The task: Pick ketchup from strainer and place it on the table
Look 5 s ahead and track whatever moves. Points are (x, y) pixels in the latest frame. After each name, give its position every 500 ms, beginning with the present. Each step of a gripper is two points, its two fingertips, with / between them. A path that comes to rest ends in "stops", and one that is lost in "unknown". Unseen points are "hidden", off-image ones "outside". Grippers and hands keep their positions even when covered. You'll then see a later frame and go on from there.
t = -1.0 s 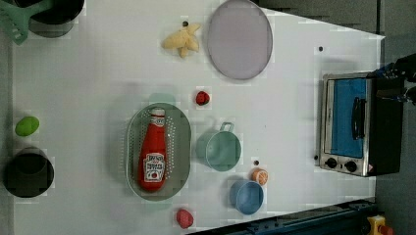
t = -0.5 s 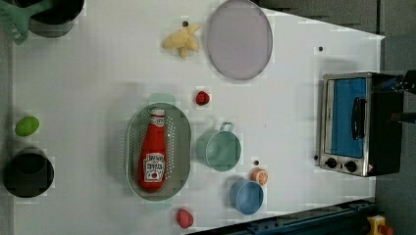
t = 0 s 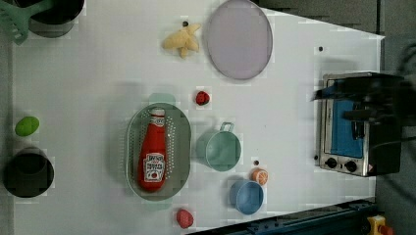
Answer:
red ketchup bottle: (153, 153) (153, 153) (153, 153) (153, 153) (153, 153) (156, 153) (160, 152) (187, 136) (230, 95) (299, 76) (333, 86)
black robot gripper: (313, 98)/(343, 115) (208, 156)/(236, 157) (184, 159)/(211, 160) (161, 163)/(187, 163) (137, 166)/(162, 166) (141, 165)/(161, 165) (147, 163)/(162, 164) (169, 149)/(186, 151) (210, 107)/(228, 111) (288, 80)/(304, 89) (323, 87)/(339, 98)

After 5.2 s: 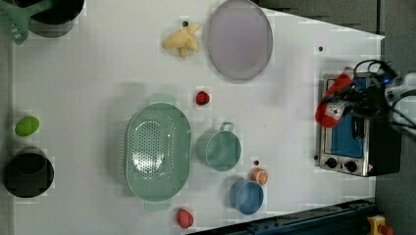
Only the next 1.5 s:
red ketchup bottle: (335, 99) (295, 114) (275, 116) (276, 117)
black robot gripper: (323, 101)/(341, 110) (287, 114)/(303, 123) (278, 106)/(295, 116) (289, 93)/(309, 106)

